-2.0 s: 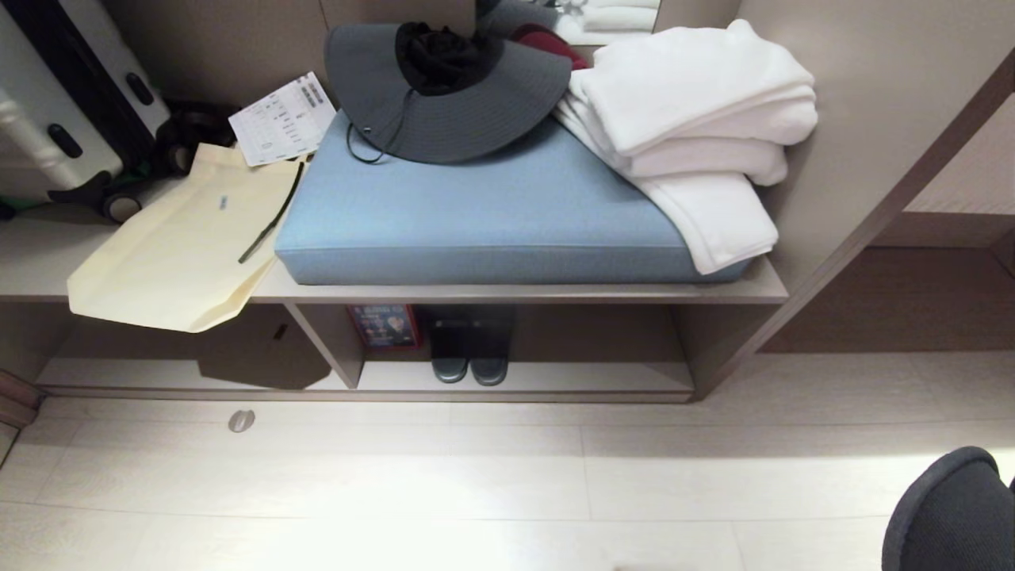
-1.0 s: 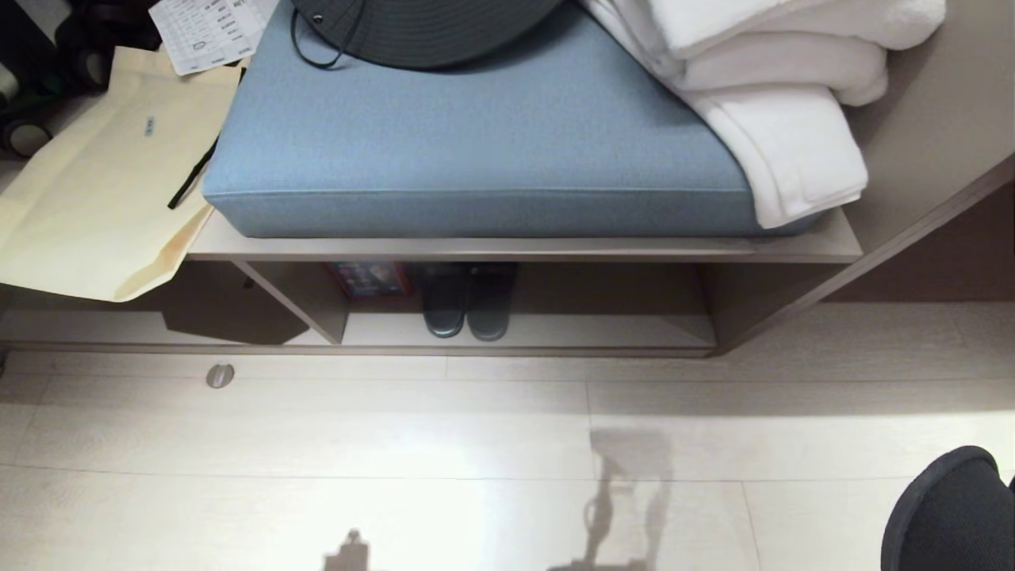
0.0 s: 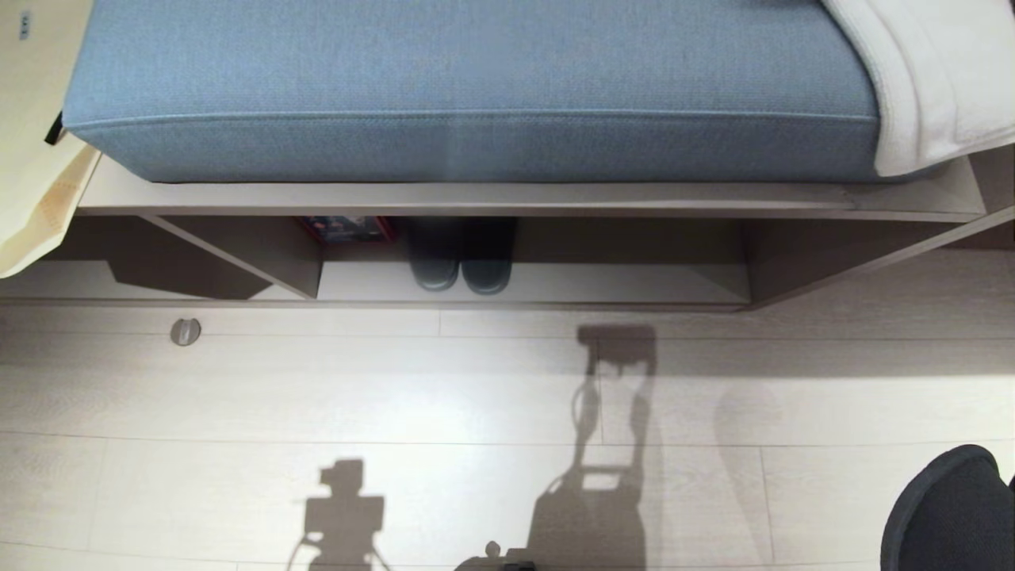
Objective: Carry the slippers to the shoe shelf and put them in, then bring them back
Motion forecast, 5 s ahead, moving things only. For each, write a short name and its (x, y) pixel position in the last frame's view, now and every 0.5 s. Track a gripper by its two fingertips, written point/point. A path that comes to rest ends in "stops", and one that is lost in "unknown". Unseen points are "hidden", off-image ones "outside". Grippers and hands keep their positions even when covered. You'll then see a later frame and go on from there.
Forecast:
dark fabric slipper: (961, 539) (961, 539) (961, 539) (964, 539) (973, 538) (983, 536) (965, 488) (897, 372) (821, 258) (762, 225) (748, 191)
dark fabric slipper: hidden hidden hidden hidden hidden hidden hidden (976, 345) (914, 242) (847, 210) (831, 180)
robot's right gripper: outside outside outside outside outside outside outside (977, 291)/(980, 290) (898, 230)/(901, 230) (831, 206)/(834, 206) (816, 176)/(818, 175)

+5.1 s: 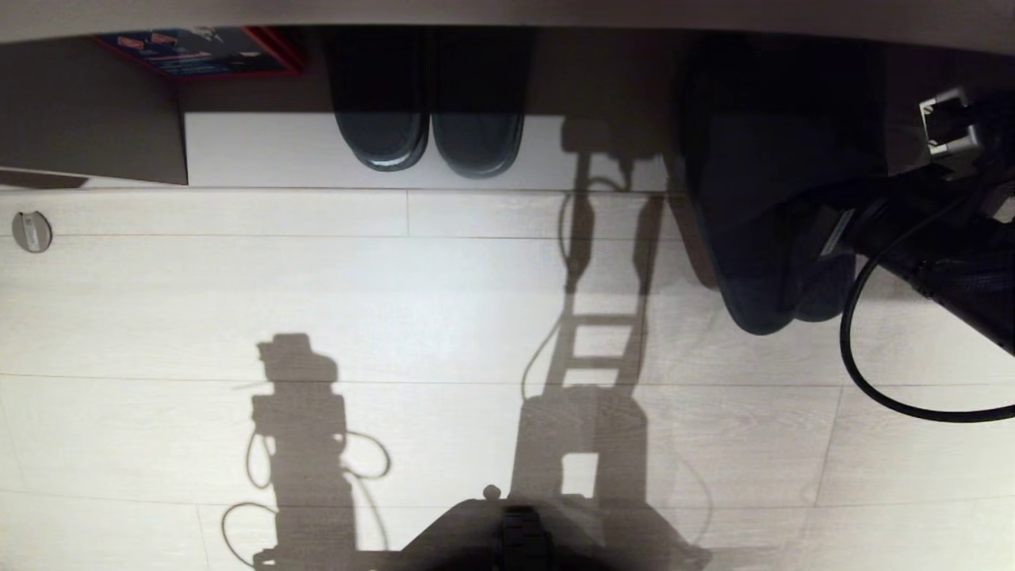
dark fabric slipper: (744, 182) (739, 133) (736, 114) (732, 96) (731, 90) (722, 95) (715, 99) stops
dark fabric slipper: (826, 171) (828, 127) (827, 109) (825, 94) (825, 89) (826, 90) (837, 91) (852, 92) stops
robot's right gripper: (818, 161)/(821, 160) (818, 108)/(820, 108) (823, 68)/(825, 67) (818, 52)/(821, 51) (809, 60)/(812, 59) (802, 65)/(817, 61) (778, 73)/(843, 56) (774, 86)/(859, 63) (778, 116)/(871, 90) (797, 154)/(897, 125) (813, 158)/(862, 143)

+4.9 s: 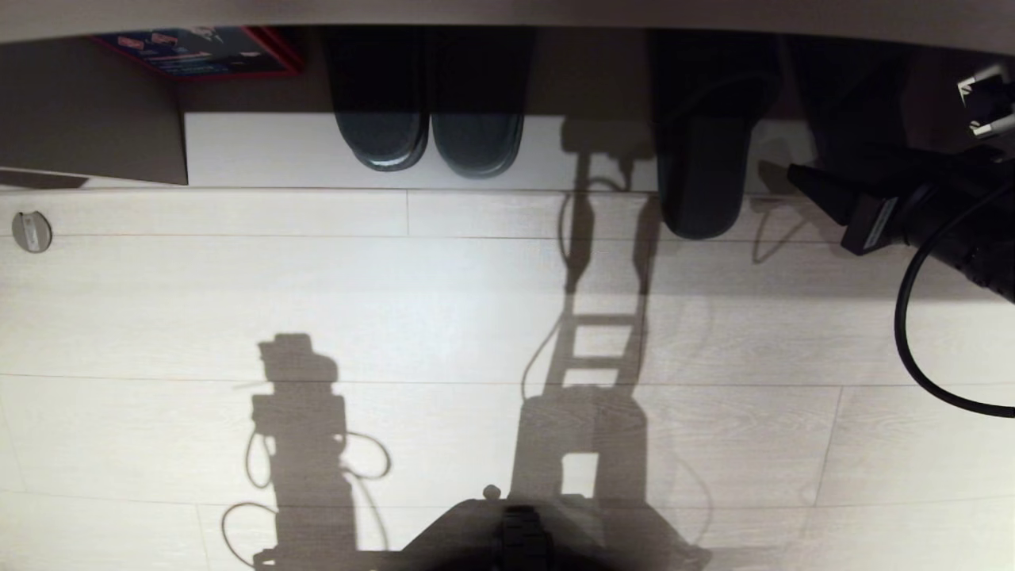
dark fabric slipper: (853, 92) (853, 92) (853, 92) (858, 93) (854, 94) (838, 98) (824, 104) stops
robot's right gripper: (823, 162)/(887, 143) (837, 127)/(841, 127) (911, 109)/(914, 108) (858, 110)/(861, 110) (835, 121)/(838, 120) (817, 116)/(819, 116) (816, 106)/(819, 105) (829, 106)/(832, 105) (850, 138)/(853, 137) (896, 182)/(899, 181) (994, 295)/(998, 294)

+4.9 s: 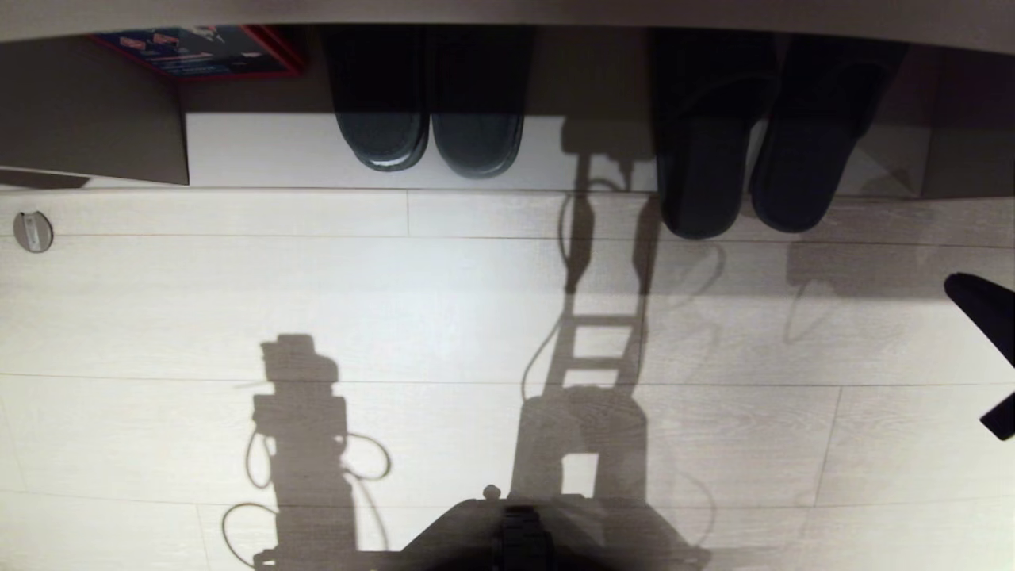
dark fabric slipper: (710, 103) (710, 103) (710, 103) (710, 103) (695, 119) (668, 151) (642, 186) (626, 214) (609, 243) (600, 273) (592, 303)
dark fabric slipper: (820, 106) (820, 106) (820, 106) (820, 106) (801, 121) (764, 151) (728, 185) (703, 213) (679, 241) (665, 271) (652, 300)
robot's right gripper: (985, 276)/(989, 275) outside outside outside stops

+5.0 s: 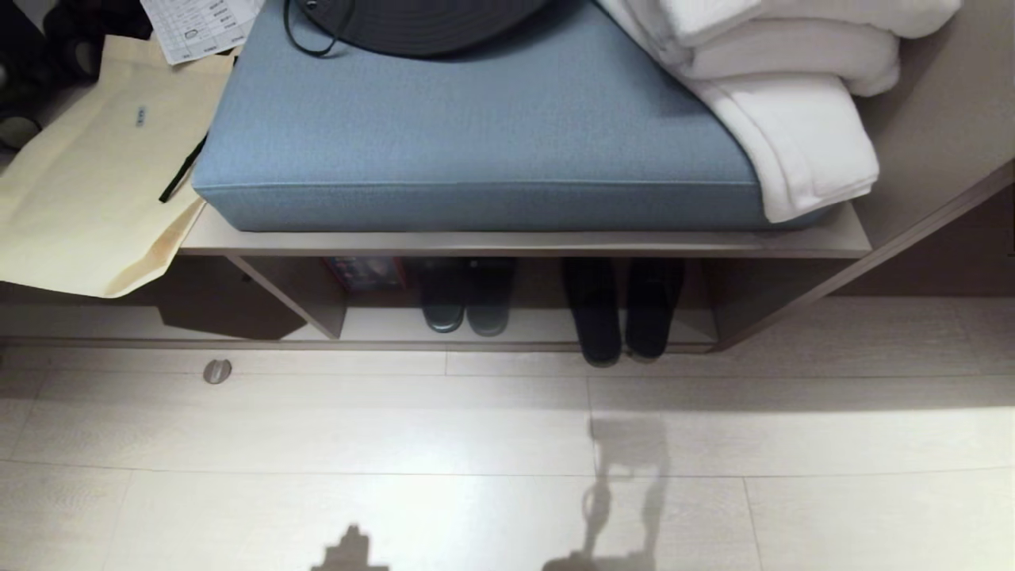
dark fabric slipper: (592, 303) (587, 328) (583, 352) (579, 375) (575, 399) (572, 423) (571, 441) stops
dark fabric slipper: (652, 300) (642, 325) (635, 348) (629, 372) (624, 395) (621, 420) (618, 438) stops

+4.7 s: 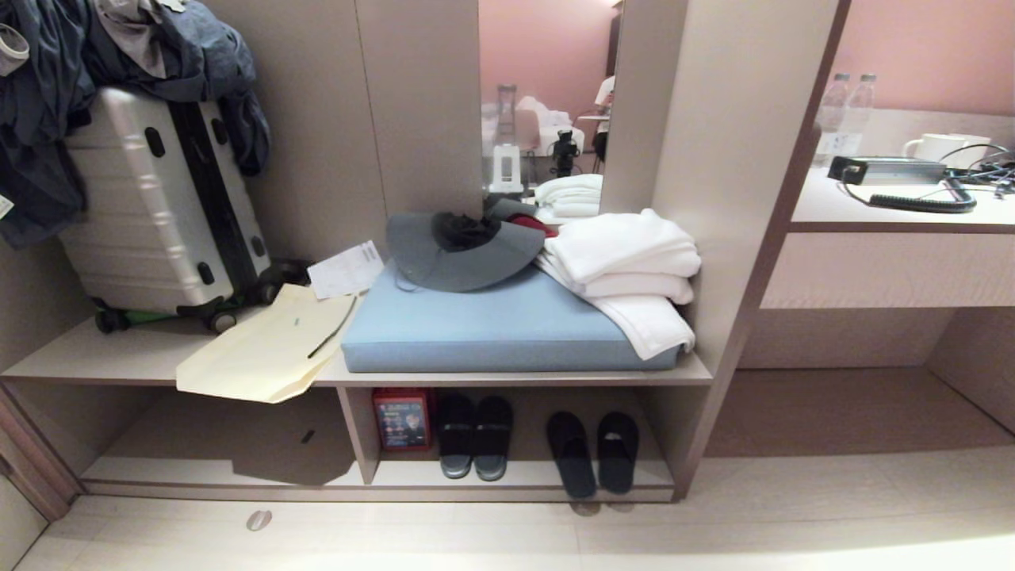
dark fabric slipper: (571, 454) (572, 438) (573, 423) (574, 407) (577, 382) (580, 358) (585, 334) (590, 309) (597, 283) (607, 253) (619, 223)
dark fabric slipper: (617, 452) (619, 437) (620, 422) (622, 406) (626, 381) (632, 357) (640, 332) (649, 306) (660, 280) (674, 251) (693, 221)

